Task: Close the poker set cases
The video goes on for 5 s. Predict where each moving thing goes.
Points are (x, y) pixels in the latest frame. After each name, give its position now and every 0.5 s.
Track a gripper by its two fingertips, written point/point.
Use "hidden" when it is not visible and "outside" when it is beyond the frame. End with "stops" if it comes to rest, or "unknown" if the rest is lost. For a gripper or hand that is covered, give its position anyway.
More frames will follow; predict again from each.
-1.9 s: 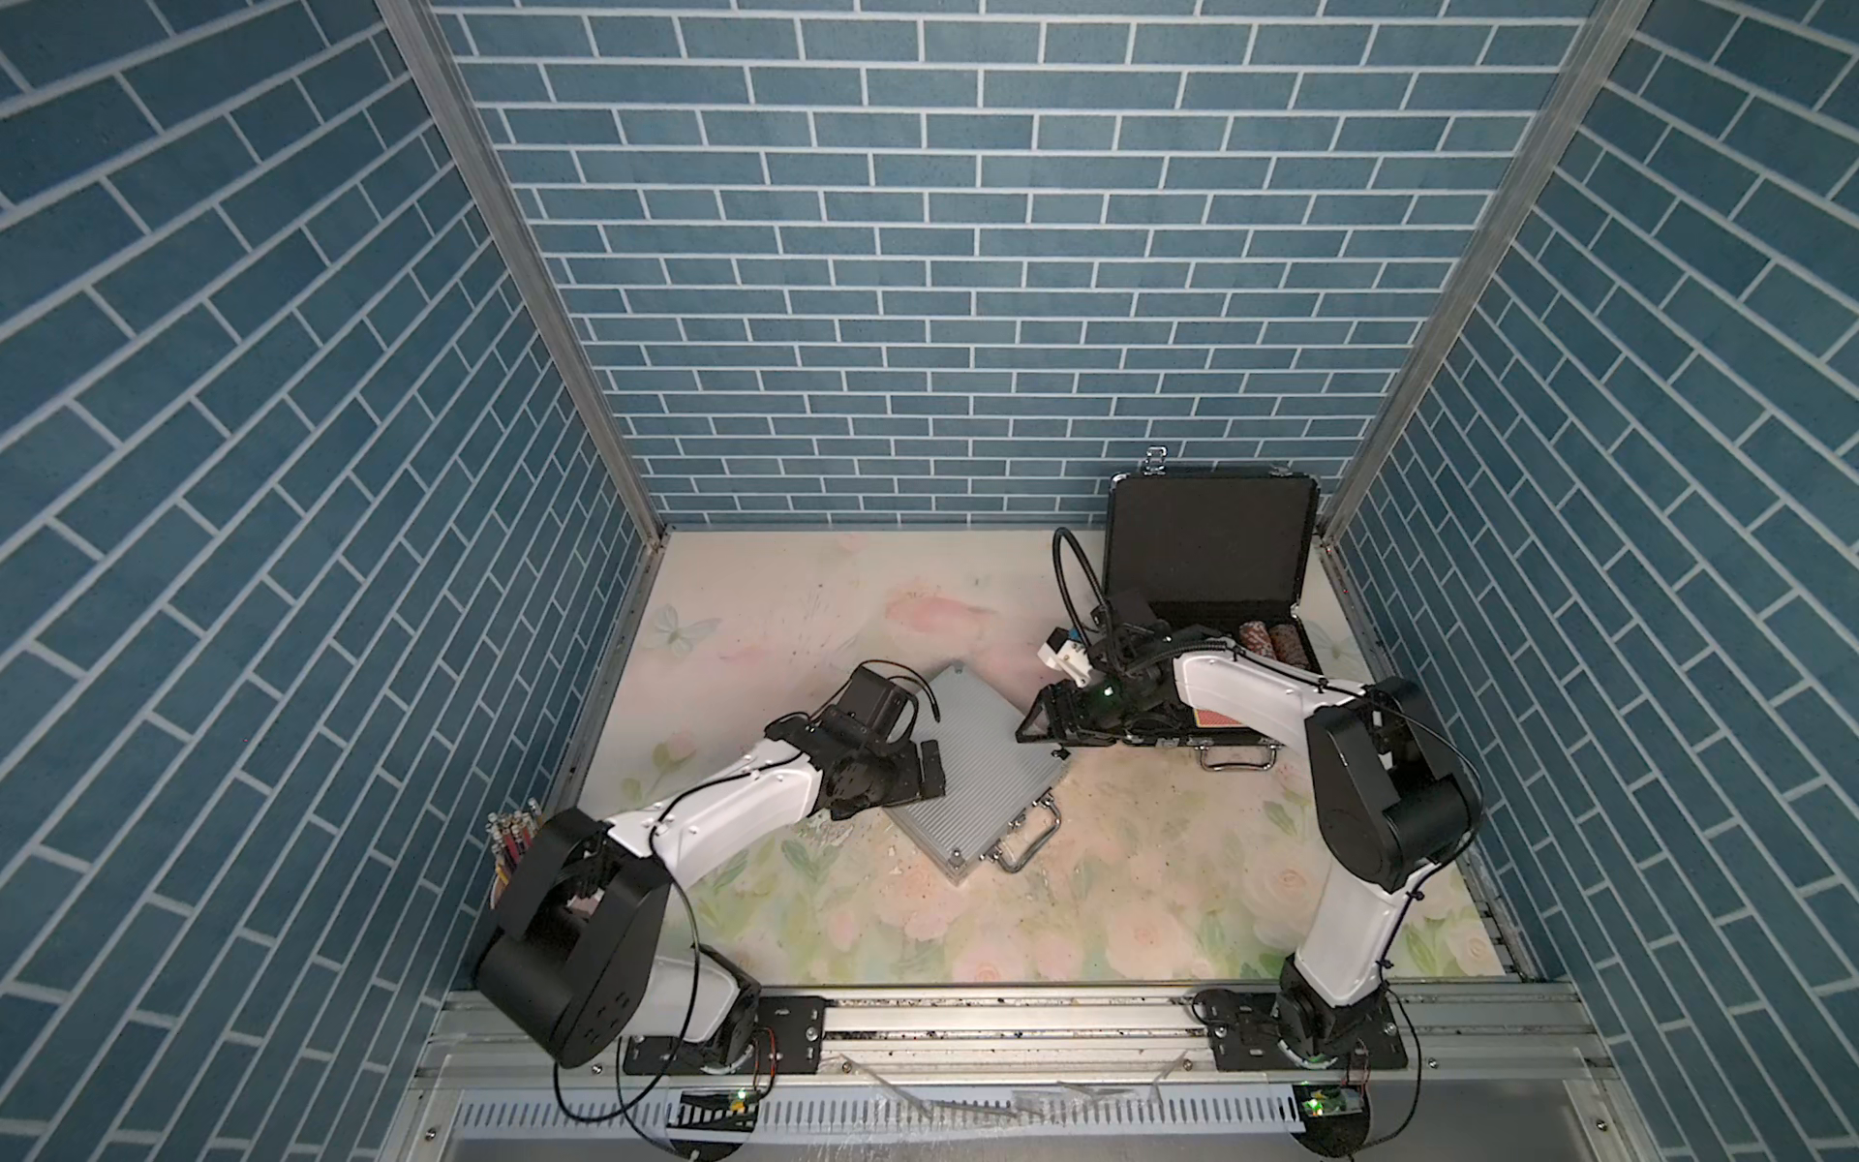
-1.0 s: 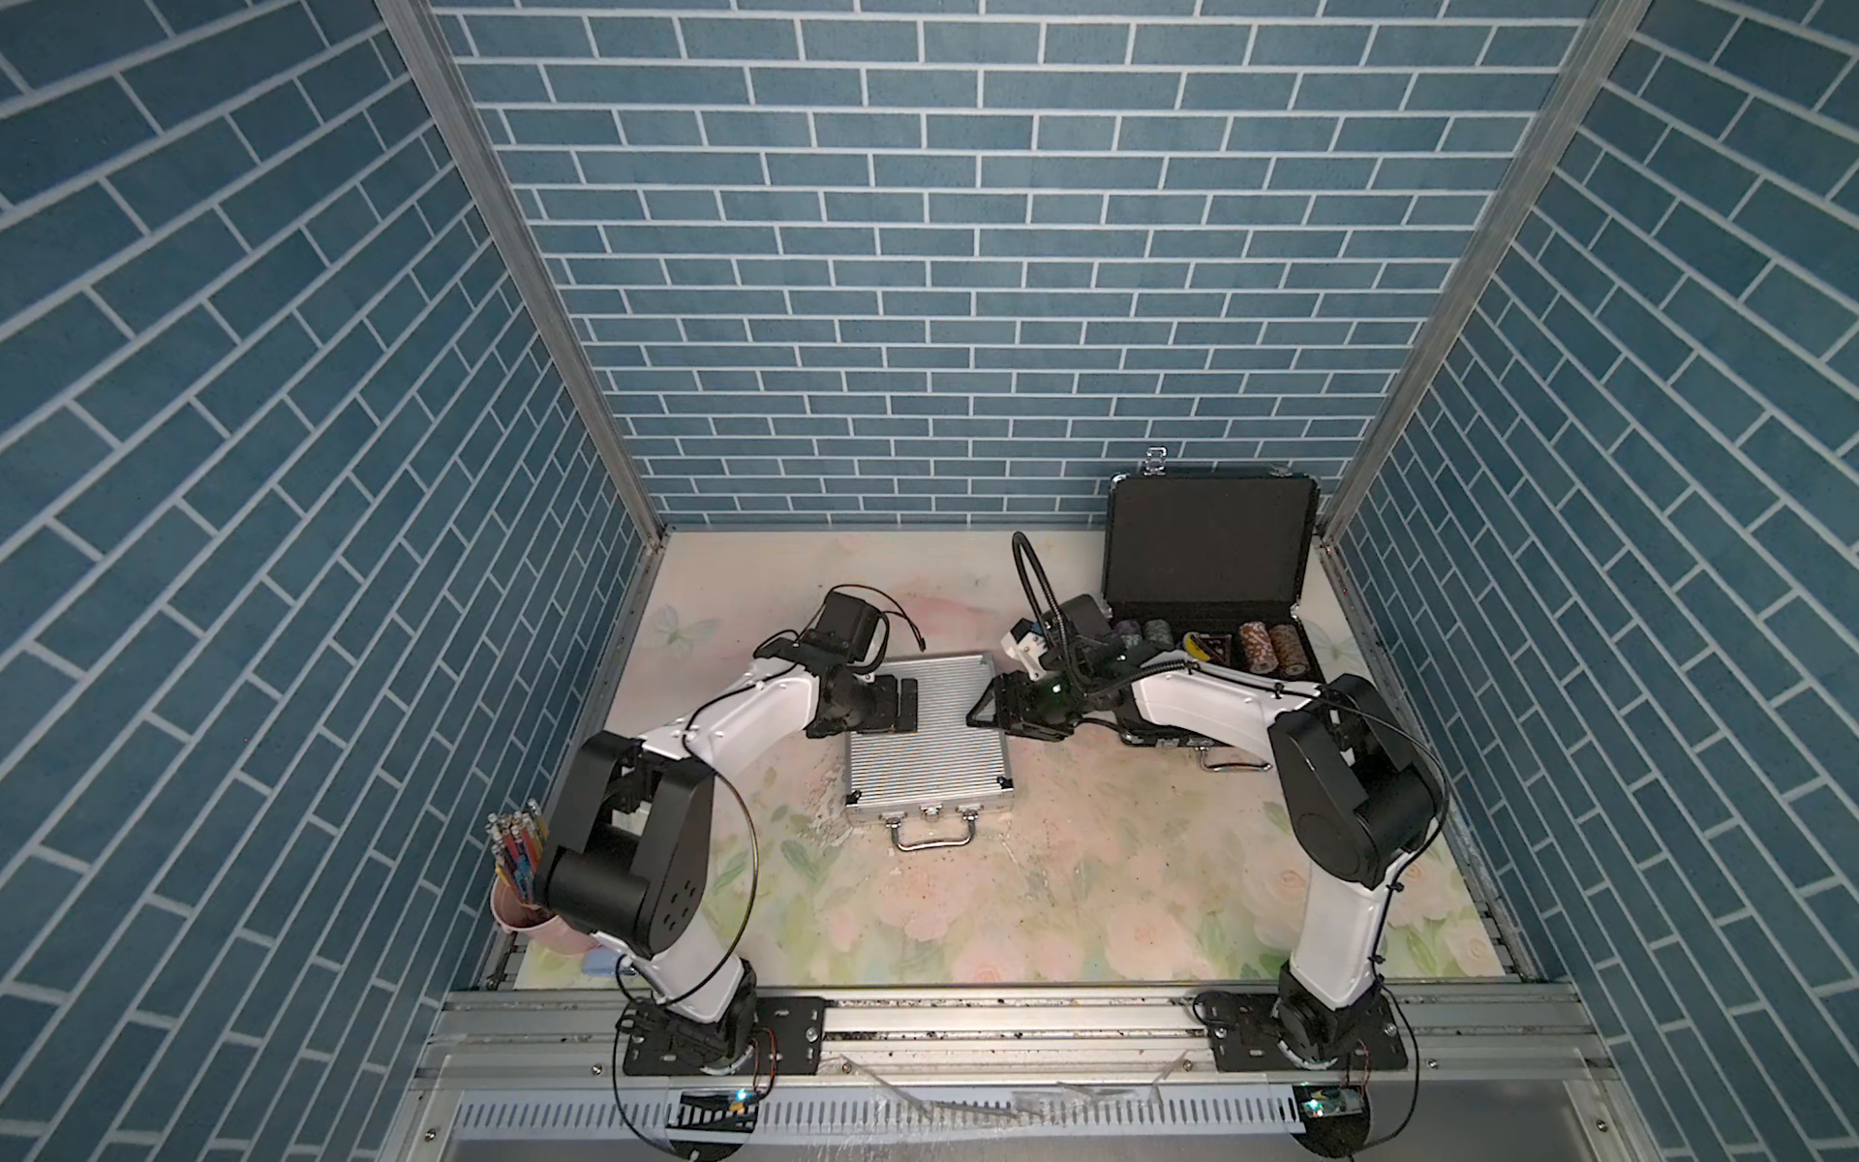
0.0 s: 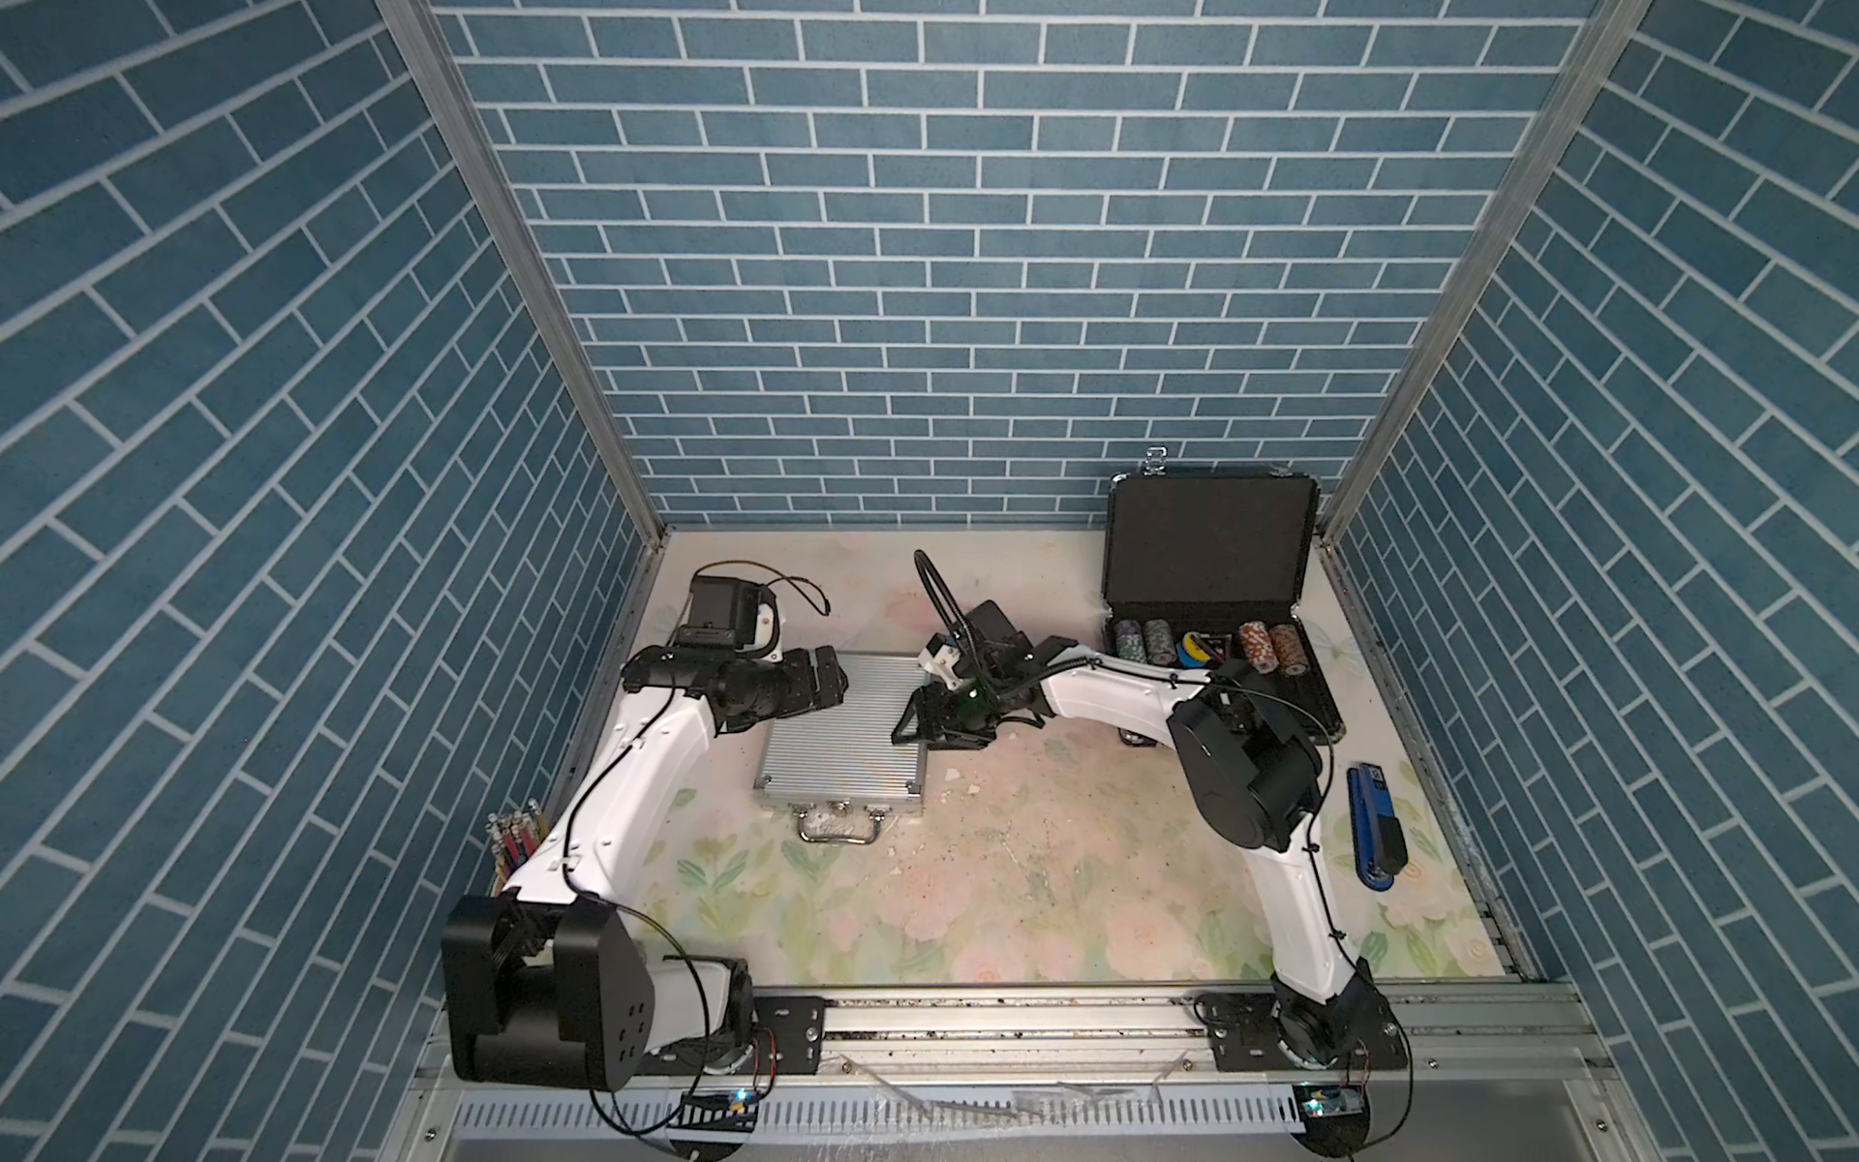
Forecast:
silver poker case: (845, 735) (767, 718) (717, 706) stops
black poker case: (1217, 613) (1217, 613) (1217, 613) (1217, 613) (1217, 613) (1217, 613) (1217, 613) (1217, 613) (1217, 613) (1191, 601) (1147, 600)
robot's left gripper: (777, 700)/(845, 682) (741, 697)/(809, 670) (735, 704)/(803, 677) (750, 712)/(817, 687) (807, 716)/(873, 699) (840, 718)/(905, 705) (867, 720)/(931, 710) (877, 718)/(939, 708) stops
robot's right gripper: (892, 739)/(924, 745) (811, 712)/(842, 716) (764, 700)/(795, 706) (874, 689)/(909, 696) (1097, 680)/(1138, 690) (1270, 674)/(1311, 692) (1317, 692)/(1356, 710) (1303, 703)/(1326, 714) (1312, 705)/(1322, 708) (1276, 706)/(1283, 707) (1222, 714)/(1228, 715)

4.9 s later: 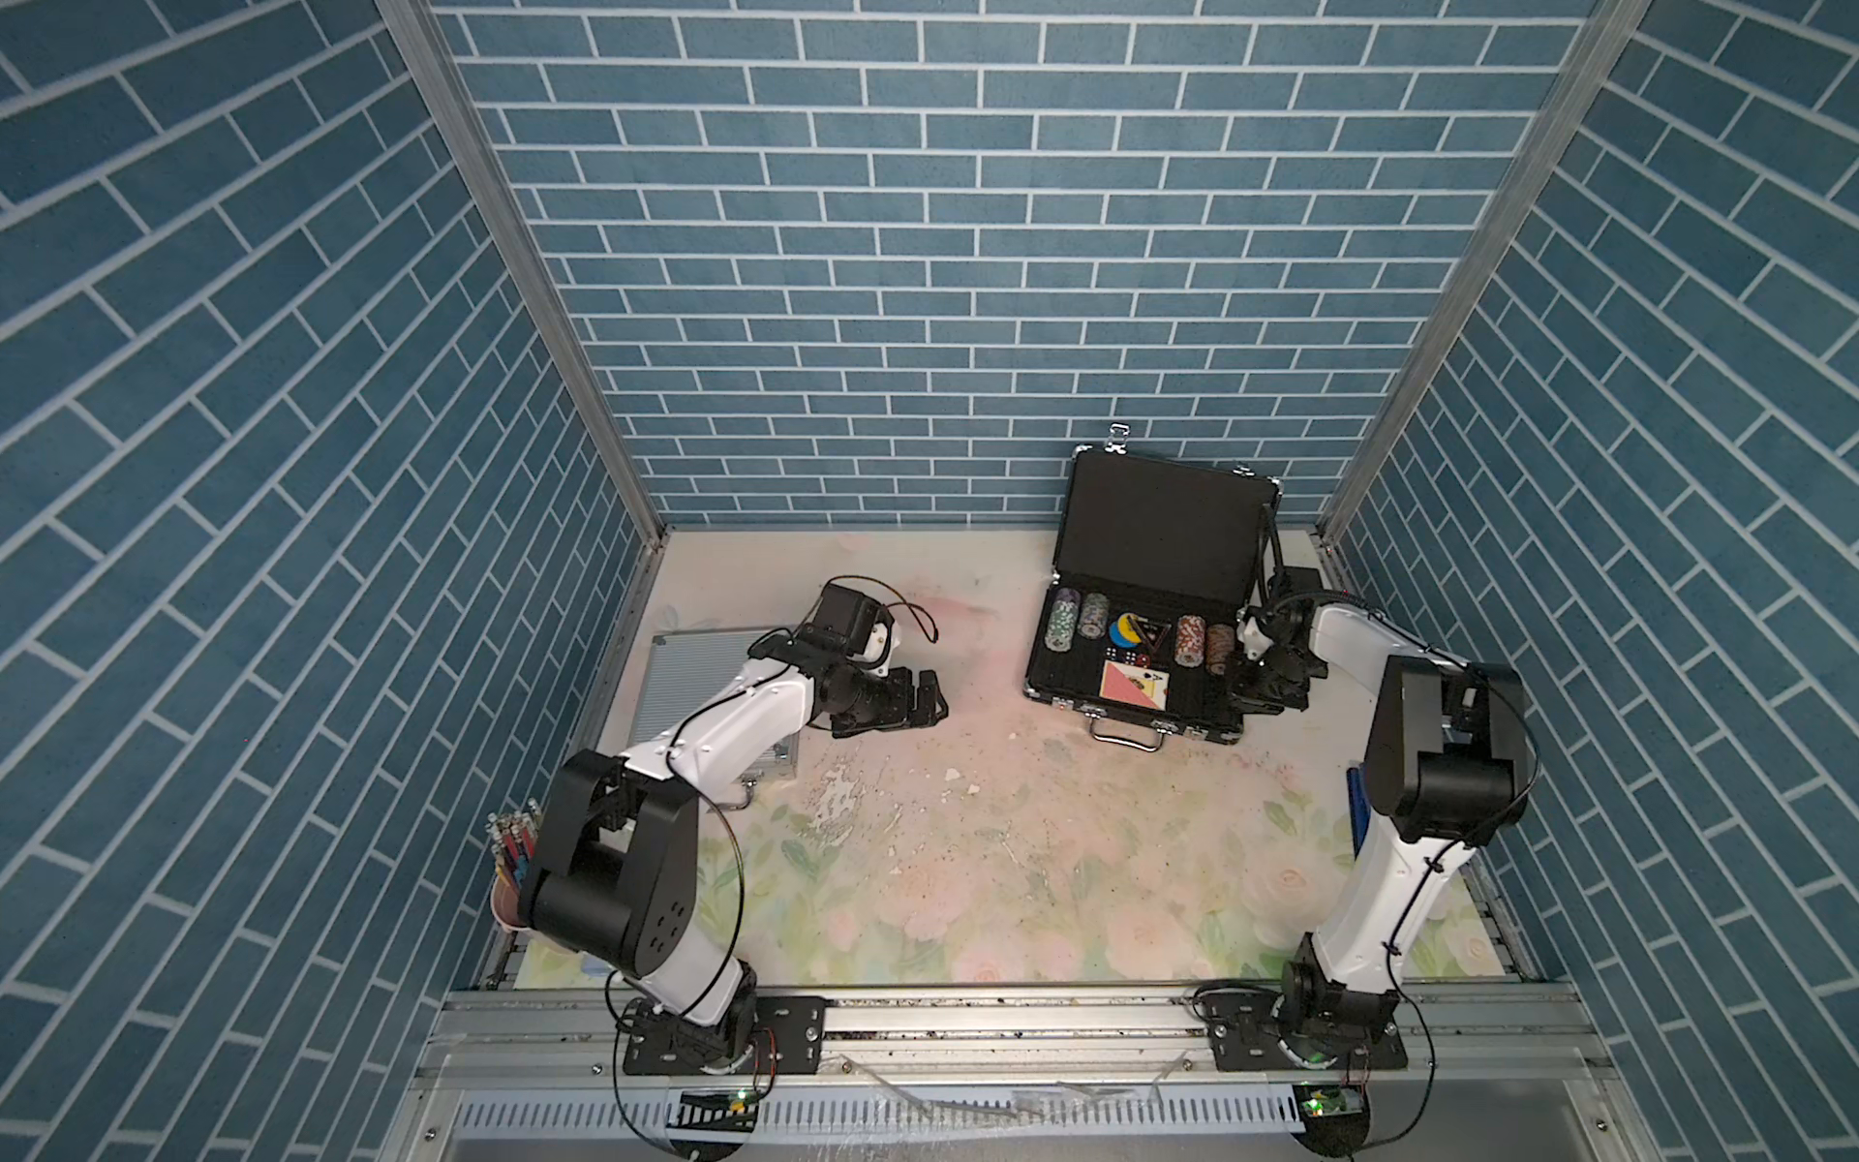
black poker case: (1153, 598) (1110, 613) (1075, 636) (1056, 655) (1040, 680) (1031, 709) (1029, 722) stops
robot's left gripper: (883, 720)/(946, 711) (883, 734)/(947, 727) (919, 730)/(977, 730) (921, 749)/(947, 749) (912, 798)/(932, 798) (900, 841)/(921, 840) (880, 853)/(918, 853) (867, 818)/(924, 818) (831, 776)/(893, 762) (838, 763)/(896, 747) (836, 760)/(893, 743)
robot's right gripper: (1228, 712)/(1235, 713) (1189, 734)/(1195, 735) (1160, 756)/(1167, 756) (1148, 772)/(1155, 772) (1143, 792)/(1149, 793) (1139, 830)/(1145, 830) (1142, 842)/(1154, 843) (1151, 767)/(1189, 775) (1181, 590)/(1218, 609) (1144, 558)/(1167, 577) (1123, 570)/(1141, 587)

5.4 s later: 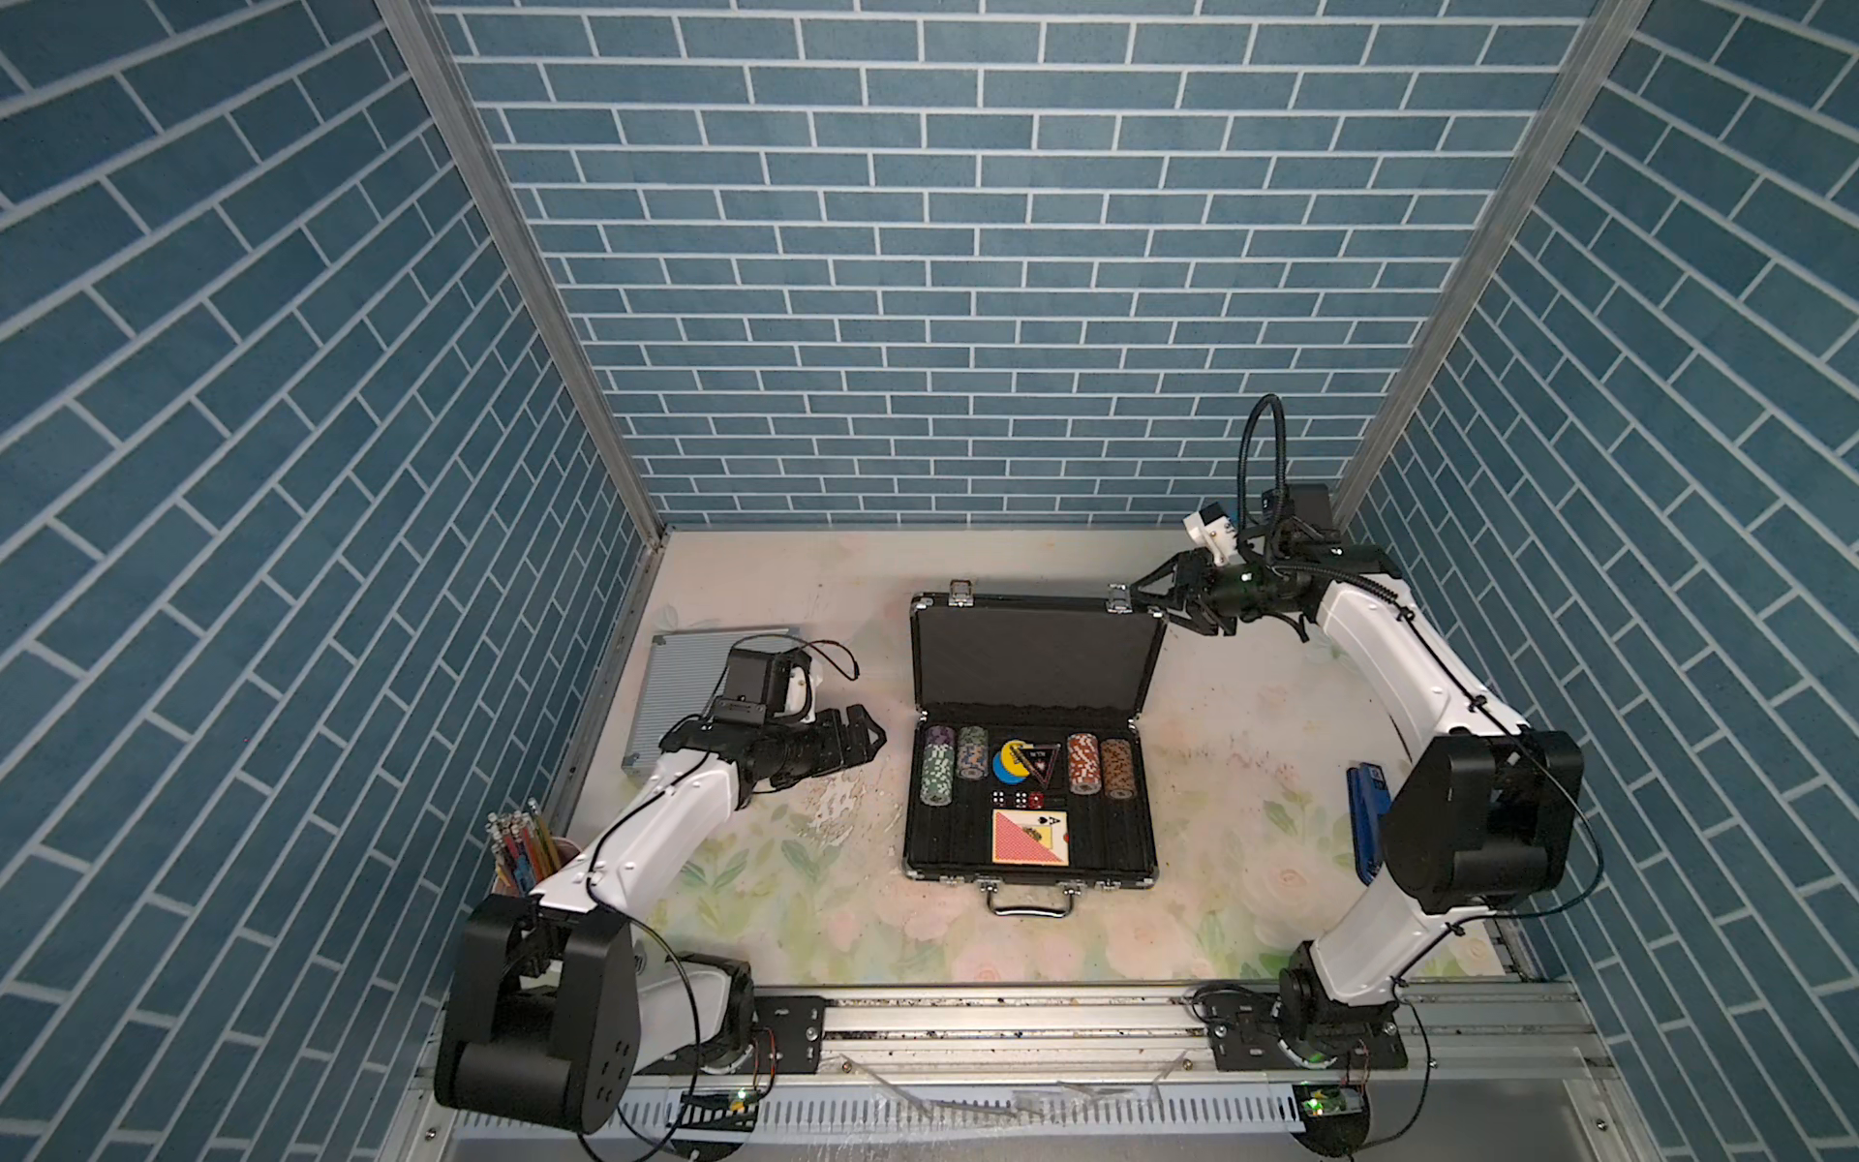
black poker case: (1034, 741) (1031, 796) (1031, 796) (1028, 796) (1005, 776) (1006, 771) (1008, 766) (999, 749) stops
robot's left gripper: (826, 756)/(883, 737) (823, 760)/(880, 742) (854, 799)/(914, 789) (896, 844)/(956, 839) (903, 850)/(963, 837) (916, 844)/(977, 834) (925, 842)/(986, 833) (916, 822)/(978, 810) (908, 807)/(955, 783) stops
robot's right gripper: (1129, 593)/(1146, 609) (1131, 672)/(1150, 689) (1130, 754)/(1156, 773) (1109, 755)/(1137, 774) (1063, 698)/(1087, 711) (1118, 737)/(1151, 749) (1117, 764)/(1148, 782) (1100, 734)/(1124, 751) (1106, 740)/(1133, 758) (1116, 753)/(1137, 767) (1111, 758)/(1120, 764)

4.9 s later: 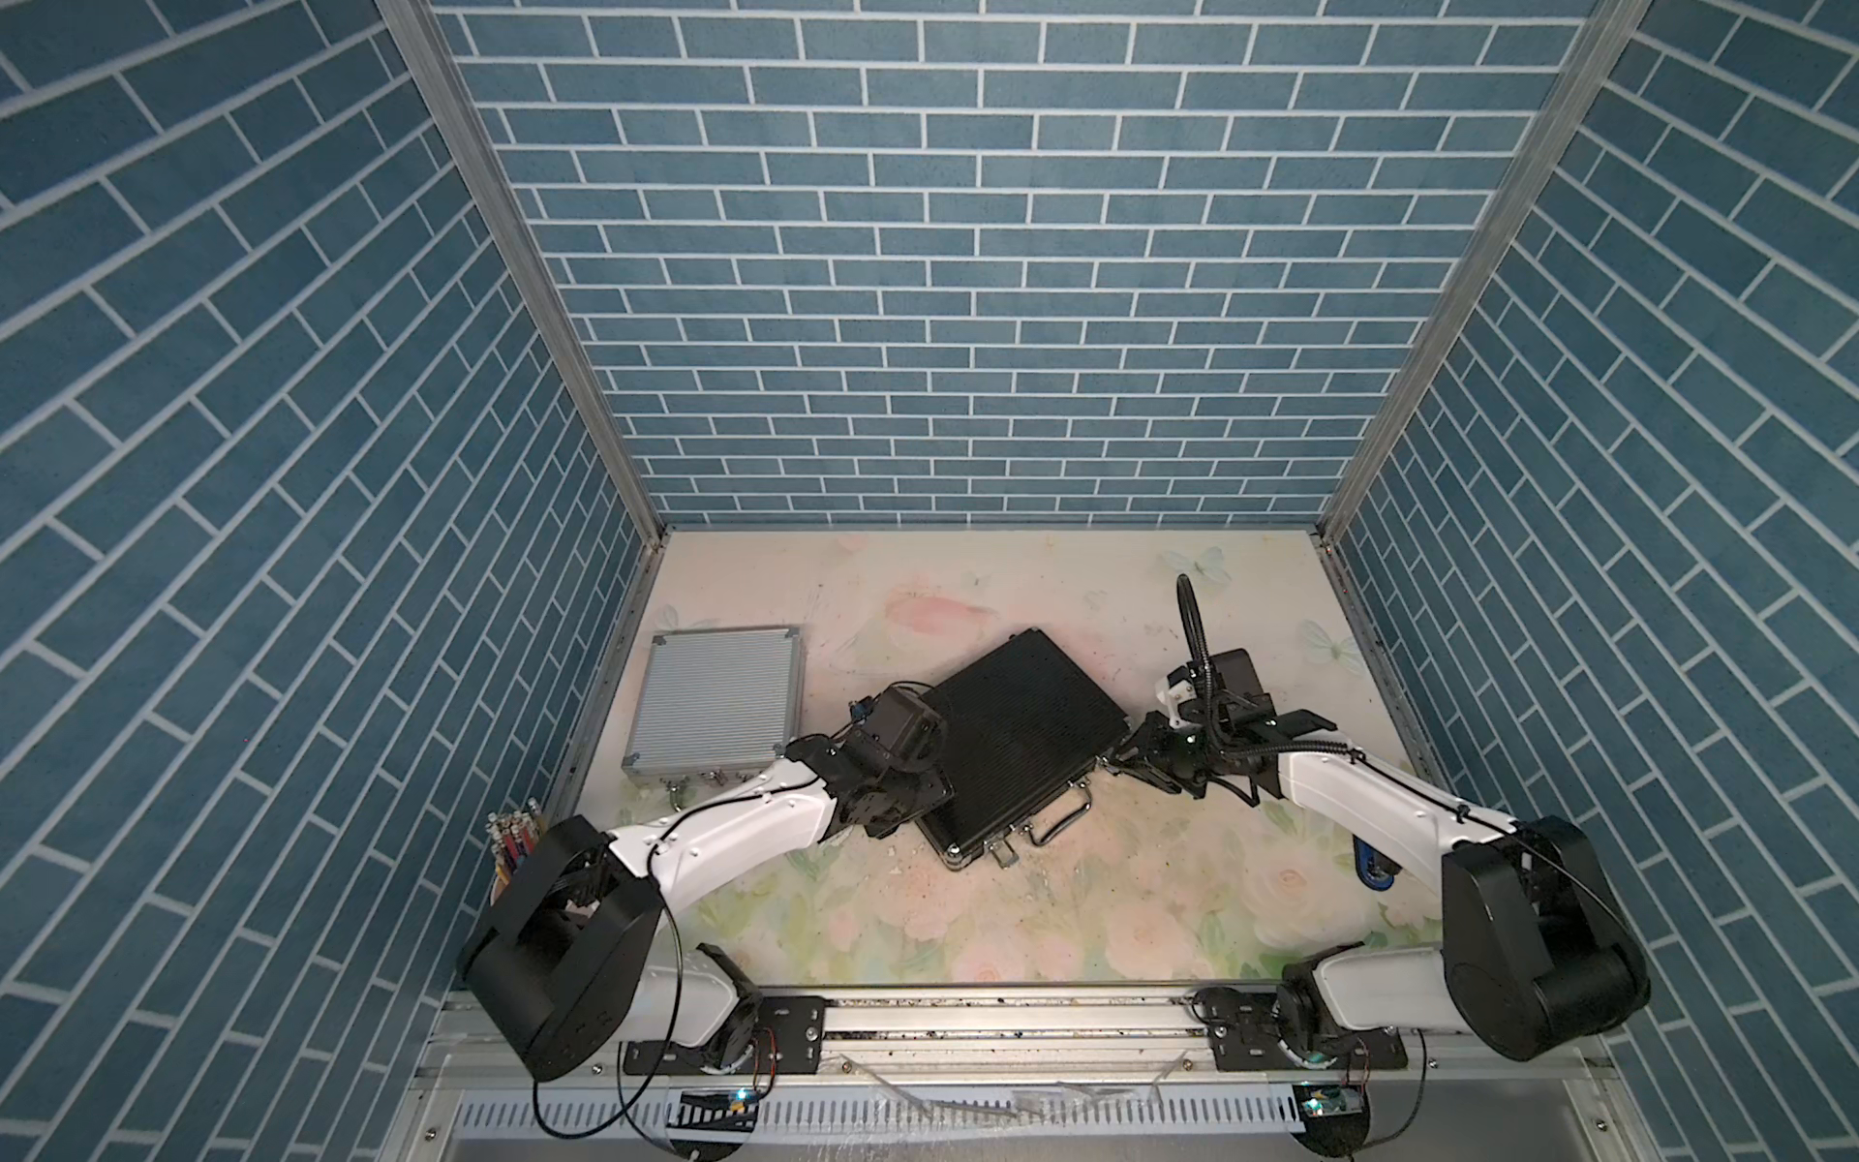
robot's right gripper: (1112, 758)/(1122, 766) (1104, 763)/(1110, 768) (1111, 769)/(1116, 773) (1111, 771)/(1115, 775) (1104, 753)/(1108, 757) (1108, 760)/(1109, 760) (1106, 761)/(1111, 766) (1048, 814)/(1058, 818) (1016, 842)/(1024, 843) stops

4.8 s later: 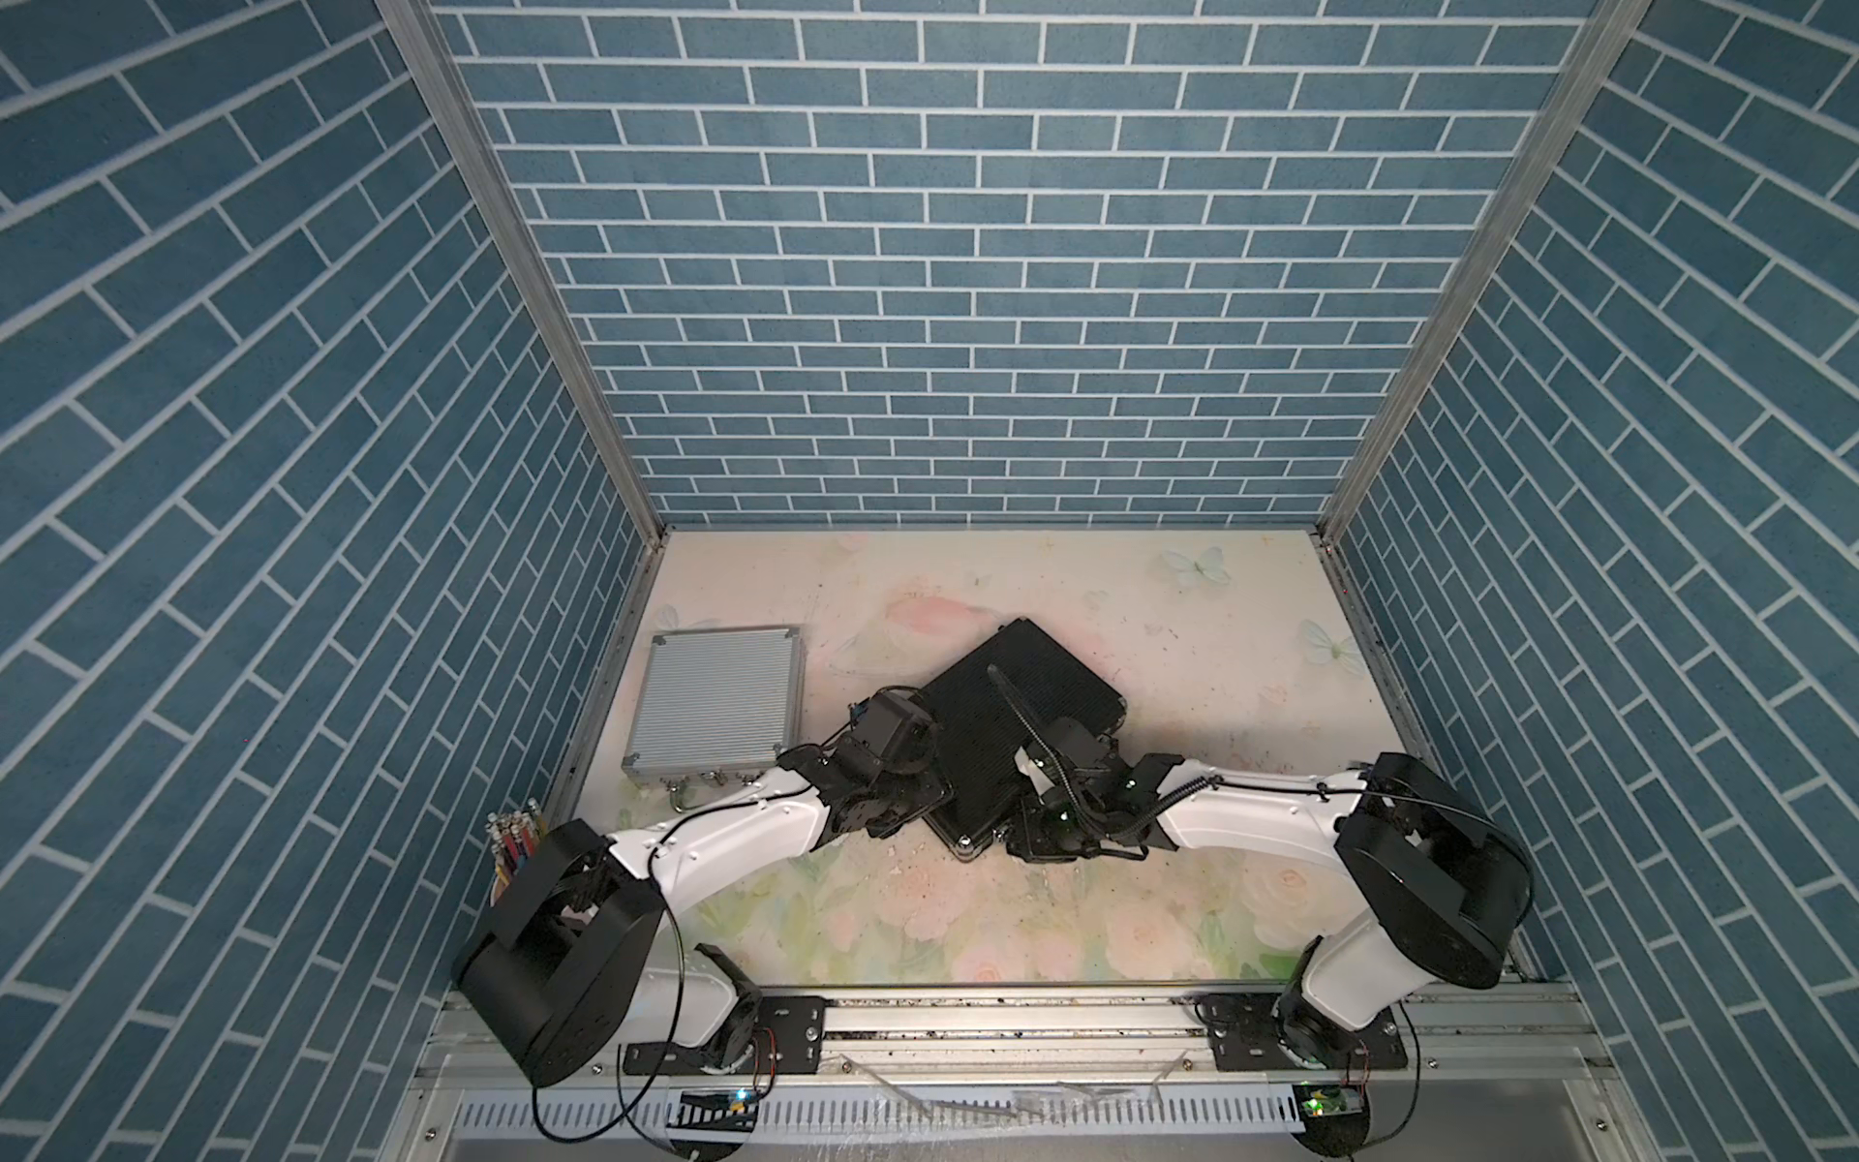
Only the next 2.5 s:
robot's left gripper: (916, 808)/(955, 784) (909, 811)/(959, 786) (862, 738)/(934, 727) (779, 691)/(854, 683) (739, 688)/(811, 687) (716, 678)/(788, 676)
robot's right gripper: (1008, 847)/(1017, 847) (1017, 819)/(1033, 821) (1060, 742)/(1096, 751) (1137, 684)/(1187, 695) (1214, 679)/(1281, 688) (1236, 683)/(1303, 692)

